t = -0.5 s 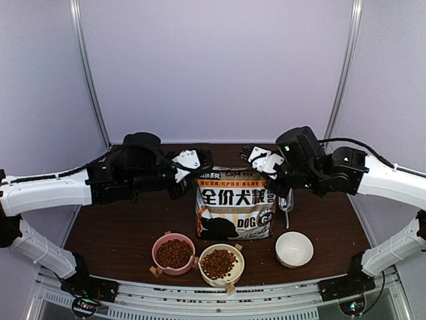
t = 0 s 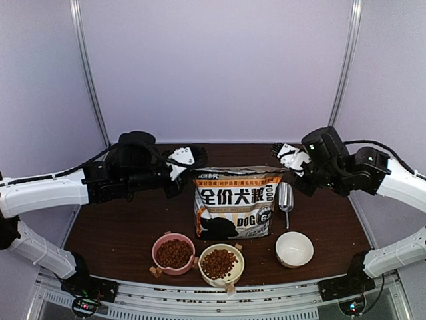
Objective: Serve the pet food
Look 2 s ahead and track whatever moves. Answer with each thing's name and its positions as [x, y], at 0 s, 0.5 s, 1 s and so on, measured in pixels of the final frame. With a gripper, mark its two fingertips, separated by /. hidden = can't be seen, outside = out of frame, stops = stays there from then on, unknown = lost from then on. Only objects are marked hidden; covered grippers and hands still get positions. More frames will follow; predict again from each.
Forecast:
robot's left gripper: [197, 167]/[199, 172] [178, 144]/[191, 167] [146, 125]/[168, 136] [80, 186]/[102, 179] [76, 184]/[99, 181]
robot's right gripper: [292, 171]/[293, 168] [293, 173]/[305, 157] [291, 145]/[310, 138] [327, 166]/[345, 169] [325, 179]/[344, 181]

